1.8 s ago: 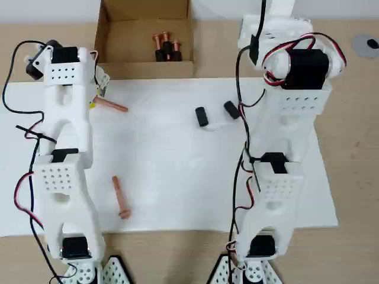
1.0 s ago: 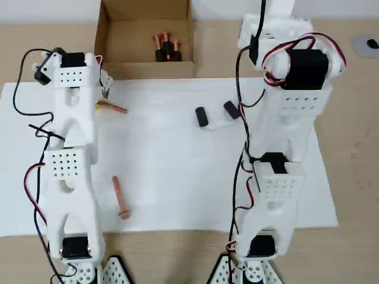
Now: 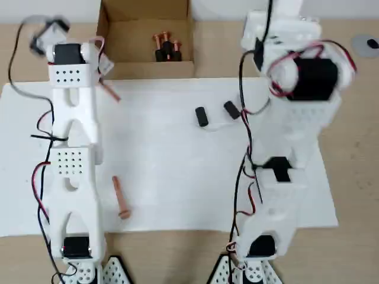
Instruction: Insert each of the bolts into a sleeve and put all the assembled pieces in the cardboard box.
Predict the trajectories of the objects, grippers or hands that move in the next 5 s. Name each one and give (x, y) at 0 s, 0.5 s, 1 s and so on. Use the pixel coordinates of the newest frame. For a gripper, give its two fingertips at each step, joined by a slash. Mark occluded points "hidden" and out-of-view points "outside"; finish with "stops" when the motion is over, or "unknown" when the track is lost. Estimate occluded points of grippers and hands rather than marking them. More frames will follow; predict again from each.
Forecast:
copper bolt: (105, 88) (91, 29) (97, 52) (95, 101) (85, 116) (83, 119) (83, 119) (83, 119) (83, 119) (72, 119) (70, 95)
black sleeve: (202, 117) (202, 117) (202, 117) (202, 117) hidden hidden hidden (206, 118) (208, 106) (228, 61) (226, 107)
left gripper: (95, 83)/(100, 79) (85, 27)/(96, 25) (90, 40)/(103, 39) (87, 88)/(102, 86) (78, 109)/(93, 107) (76, 113)/(91, 110) (76, 113)/(91, 111) (76, 113)/(91, 111) (76, 113)/(91, 111) (64, 115)/(80, 112) (62, 89)/(80, 85)
right gripper: (256, 54)/(274, 54) (243, 81)/(262, 81) (226, 101)/(246, 101) (201, 108)/(221, 105) (189, 118)/(211, 112) (188, 122)/(212, 116) (190, 123)/(213, 116) (199, 121)/(212, 117) (204, 108)/(214, 105) (221, 66)/(234, 64) (217, 108)/(232, 107)

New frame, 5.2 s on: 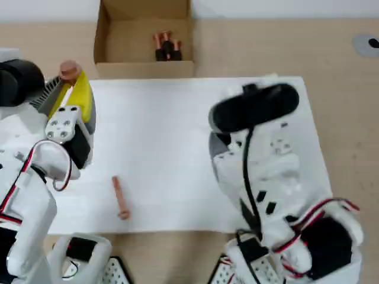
copper bolt: (71, 83) (98, 85) (135, 90) (169, 94) (190, 97) (192, 98) (202, 105) (197, 102) (192, 99) (199, 96) (199, 96)
black sleeve: (223, 135) (214, 131) (196, 136) (194, 135) (192, 132) (193, 125) stops
left gripper: (63, 76)/(81, 72) (90, 79)/(110, 76) (127, 80)/(148, 81) (161, 83)/(181, 87) (182, 84)/(202, 91) (185, 85)/(205, 93) (194, 92)/(215, 101) (191, 89)/(210, 98) (187, 87)/(205, 95) (196, 83)/(213, 91) (196, 83)/(213, 91)
right gripper: (213, 134)/(229, 134) (205, 134)/(222, 128) (189, 140)/(204, 131) (186, 138)/(201, 129) (185, 135)/(200, 125) (186, 130)/(201, 121) stops

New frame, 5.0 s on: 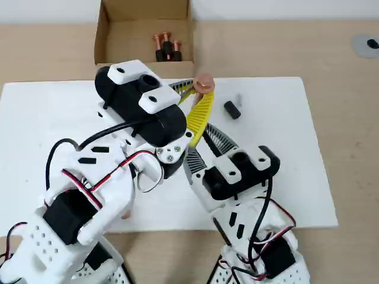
copper bolt: (199, 96) (198, 100) (196, 101) (193, 101) (193, 112) (200, 116) (211, 104) hidden hidden hidden hidden
black sleeve: (194, 126) (194, 127) (194, 127) (193, 127) (192, 128) (199, 120) (210, 108) hidden hidden hidden hidden
left gripper: (196, 83)/(213, 91) (196, 88)/(212, 96) (192, 89)/(209, 96) (185, 89)/(202, 98) (175, 95)/(194, 107) (134, 88)/(156, 96) (90, 88)/(111, 88) (97, 119)/(115, 118) (99, 135)/(118, 135) stops
right gripper: (187, 130)/(202, 121) (187, 131)/(202, 122) (186, 131)/(201, 121) (185, 131)/(200, 120) (184, 131)/(200, 121) (189, 122)/(208, 113) (196, 64)/(216, 61) (185, 11)/(199, 10) (169, 36)/(180, 34) (169, 51)/(181, 49) (174, 49)/(191, 45)

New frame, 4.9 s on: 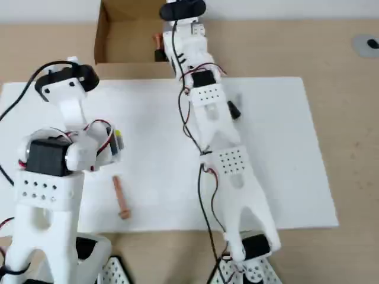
copper bolt: (121, 198) (121, 198) (121, 198) (121, 198) (121, 198) (110, 201) (113, 196) (125, 190) (129, 188) stops
left gripper: (99, 134)/(118, 133) (99, 140)/(119, 136) (98, 173)/(119, 166) (105, 188)/(127, 182) (108, 197)/(130, 193) (106, 206)/(114, 204) (109, 178)/(114, 177) (111, 135)/(117, 135) (109, 165)/(114, 166) (117, 184)/(122, 182) (119, 189)/(129, 183)
right gripper: (168, 51)/(185, 48) (198, 38)/(215, 35) (227, 50)/(245, 50) (239, 56)/(257, 56) (239, 56)/(258, 56) (243, 56)/(262, 56) (248, 56)/(267, 56) (252, 56)/(271, 56) stops

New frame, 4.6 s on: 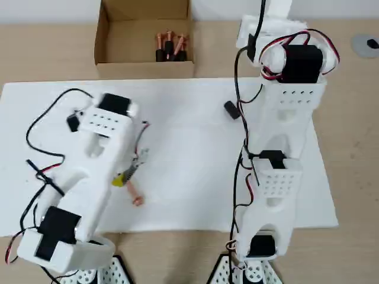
copper bolt: (130, 188) (130, 188) (130, 188) (130, 188) (131, 187) (131, 173) (110, 127) (103, 126) (103, 126) (106, 125) (122, 113)
left gripper: (119, 186)/(124, 183) (119, 190)/(131, 183) (119, 195)/(138, 183) (121, 197)/(143, 183) (130, 190)/(142, 184) (130, 178)/(136, 175) (112, 136)/(118, 135) (91, 135)/(110, 140) (97, 137)/(112, 132) (102, 146)/(115, 140) (102, 136)/(115, 130)

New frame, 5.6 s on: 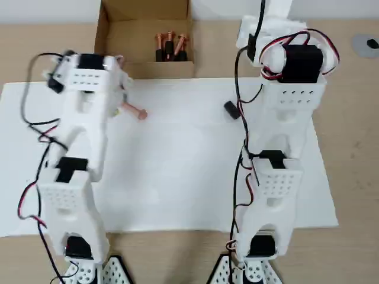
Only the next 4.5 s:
copper bolt: (130, 108) (130, 108) (130, 108) (129, 106) (127, 100) (126, 95) (138, 122) (140, 152) stops
left gripper: (117, 113)/(126, 103) (124, 117)/(134, 104) (131, 117)/(141, 105) (132, 116)/(140, 108) (128, 108)/(135, 105) (123, 101)/(130, 101) (131, 122)/(133, 129) (134, 149)/(134, 156) (142, 132)/(142, 143) (151, 114)/(149, 130)

